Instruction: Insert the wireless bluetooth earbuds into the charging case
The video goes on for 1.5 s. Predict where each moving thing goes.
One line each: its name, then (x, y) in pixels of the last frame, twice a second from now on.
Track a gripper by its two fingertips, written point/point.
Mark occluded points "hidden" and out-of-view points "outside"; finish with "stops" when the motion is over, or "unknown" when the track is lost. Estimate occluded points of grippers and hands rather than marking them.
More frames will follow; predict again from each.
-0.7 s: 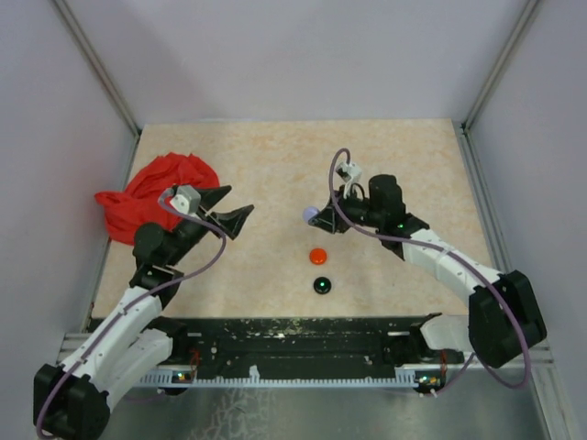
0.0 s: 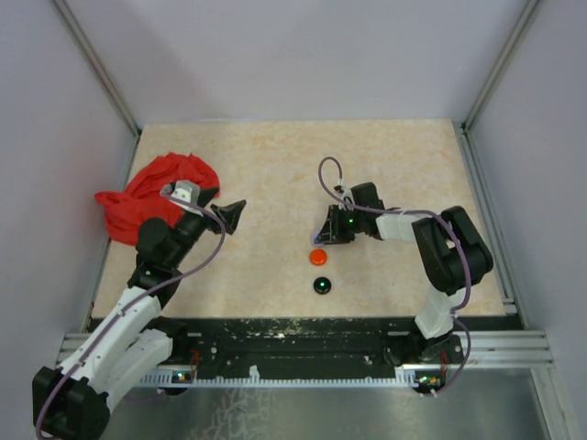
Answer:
robot's left gripper: (218, 188)/(243, 199) (216, 187)/(241, 197) (195, 185)/(226, 195) (177, 202)/(210, 208)
robot's right gripper: (317, 241)/(321, 242) (315, 234)/(334, 236) (356, 205)/(385, 203) (395, 203)/(430, 204)

